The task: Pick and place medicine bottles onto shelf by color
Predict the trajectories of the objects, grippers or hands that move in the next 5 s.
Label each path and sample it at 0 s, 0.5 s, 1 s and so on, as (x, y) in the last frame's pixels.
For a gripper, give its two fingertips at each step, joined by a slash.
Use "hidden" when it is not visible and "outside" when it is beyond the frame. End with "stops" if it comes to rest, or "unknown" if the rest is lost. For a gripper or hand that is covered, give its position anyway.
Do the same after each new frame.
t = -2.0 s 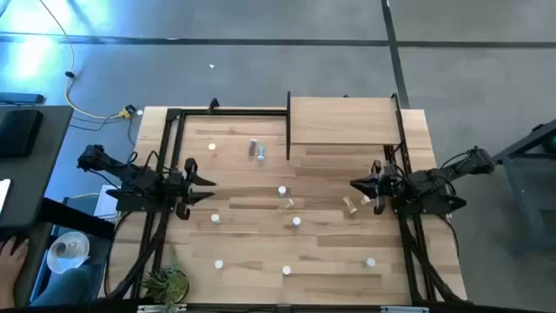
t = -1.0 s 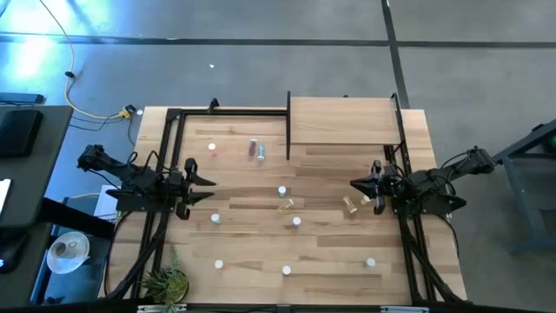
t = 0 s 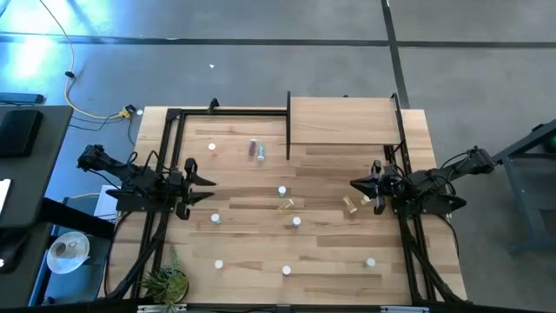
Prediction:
robot's left gripper: (216, 186)/(215, 194) (216, 186)/(215, 194) (216, 186)/(215, 194) (216, 186)/(215, 194) (218, 185)/(216, 196) (214, 174)/(212, 187) (208, 158)/(210, 171) (222, 149)/(226, 163) (252, 157)/(255, 170) (268, 168)/(270, 181) (273, 182)/(275, 193)

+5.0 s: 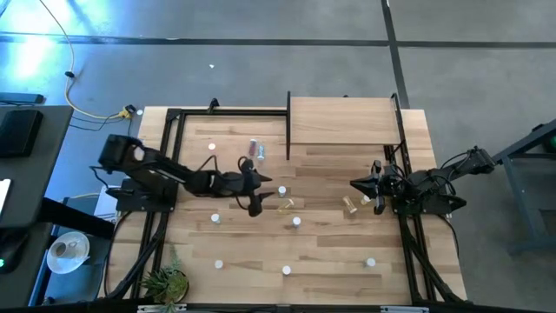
white-capped bottle with green pills: (281, 191) (281, 191) (281, 191) (282, 191) (282, 190) (283, 182) (286, 169) (289, 157) (290, 153) (290, 153) (288, 160)
robot's left gripper: (273, 182)/(275, 193) (275, 187)/(278, 198) (283, 189)/(286, 200) (283, 187)/(285, 195) (284, 189)/(285, 193) (289, 184)/(290, 190) (290, 167)/(291, 172) (293, 153)/(294, 158) (294, 150)/(295, 156) (292, 151)/(294, 157) (291, 158)/(292, 163)
robot's right gripper: (350, 183)/(350, 183) (350, 183)/(350, 183) (350, 183)/(350, 183) (350, 183)/(350, 183) (350, 183)/(350, 183) (350, 183)/(350, 183) (350, 183)/(350, 183) (356, 172)/(356, 172) (373, 154)/(373, 154) (379, 139)/(379, 137) (357, 147)/(361, 136)

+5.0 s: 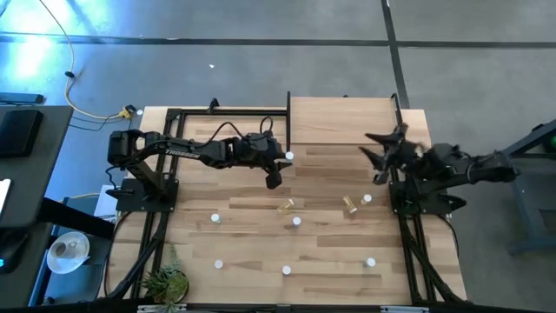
white-capped bottle with green pills: (288, 160) (288, 161) (288, 162) (288, 161) (289, 160) (290, 159) (291, 158) (308, 143) (335, 120) (361, 97) (372, 99)
robot's right gripper: (357, 147)/(361, 136) (326, 157)/(330, 146) (309, 152)/(311, 141) (291, 159)/(292, 148) (288, 160)/(289, 149) (289, 157)/(289, 151) (289, 157)/(290, 152) (297, 145)/(298, 139) (330, 103)/(334, 99) (359, 88)/(364, 85) (371, 96)/(376, 94)

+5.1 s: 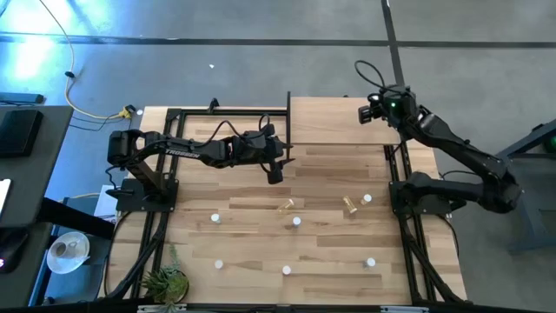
robot's left gripper: (293, 148)/(295, 158) (293, 148)/(295, 158) (293, 148)/(295, 158) (293, 148)/(295, 158) (292, 148)/(294, 159) (292, 148)/(294, 159) (292, 148)/(294, 159) (293, 148)/(294, 159) (287, 148)/(289, 159) (272, 159)/(273, 169) (258, 186)/(257, 197)
robot's right gripper: (372, 100)/(377, 98) (377, 101)/(382, 100) (376, 102)/(381, 101) (375, 102)/(380, 102) (374, 102)/(379, 102) (372, 103)/(380, 102) (373, 102)/(382, 101) (375, 100)/(384, 99) (365, 103)/(373, 101) (340, 128)/(346, 122) (328, 149)/(332, 142)

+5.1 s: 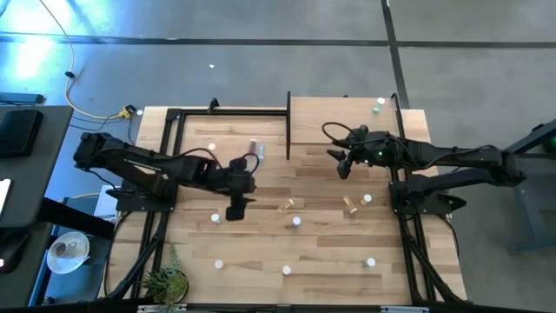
white-capped bottle with dark pills: (296, 223) (296, 223) (296, 223) (296, 223) (296, 223) (296, 223) (296, 223) (293, 221) (285, 216) (276, 210) (266, 196)
robot's left gripper: (255, 189)/(255, 200) (243, 211)/(243, 223) (238, 223)/(237, 236) (240, 230)/(239, 243) (243, 228)/(242, 241) (246, 222)/(246, 235) (249, 215)/(249, 228) (253, 204)/(254, 216) (257, 199)/(256, 212) (263, 188)/(261, 203) (265, 179)/(263, 194)
robot's right gripper: (326, 151)/(331, 144) (319, 175)/(322, 167) (309, 208)/(311, 199) (305, 223)/(307, 215) (302, 228)/(304, 219) (298, 229)/(301, 220) (294, 228)/(296, 220) (294, 226)/(295, 222) (287, 227)/(288, 223) (274, 211)/(275, 208) (266, 199)/(267, 196)

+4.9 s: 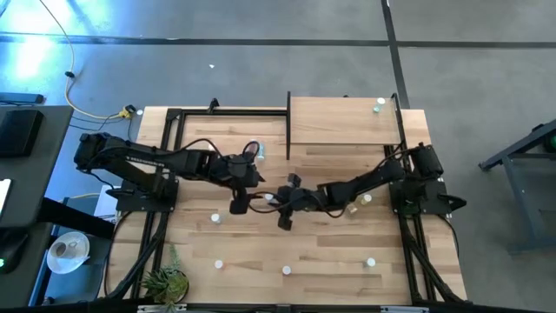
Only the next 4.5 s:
white-capped bottle with dark pills: (267, 199) (263, 186) (262, 185) (261, 184) (260, 183) (260, 182) (261, 181) (263, 171) (270, 144) (264, 105)
robot's left gripper: (265, 181)/(263, 196) (265, 176)/(263, 191) (265, 174)/(264, 188) (264, 176)/(264, 186) (264, 180)/(264, 187) (264, 180)/(264, 187) (266, 178)/(266, 185) (270, 167)/(270, 174) (277, 138)/(278, 145) (274, 98)/(276, 105)
robot's right gripper: (268, 202)/(269, 198) (264, 189)/(265, 185) (261, 189)/(263, 185) (260, 189)/(262, 185) (260, 189)/(262, 185) (260, 188)/(262, 184) (265, 188)/(269, 177) (277, 172)/(282, 161) (301, 133)/(309, 122) (319, 110)/(328, 101)

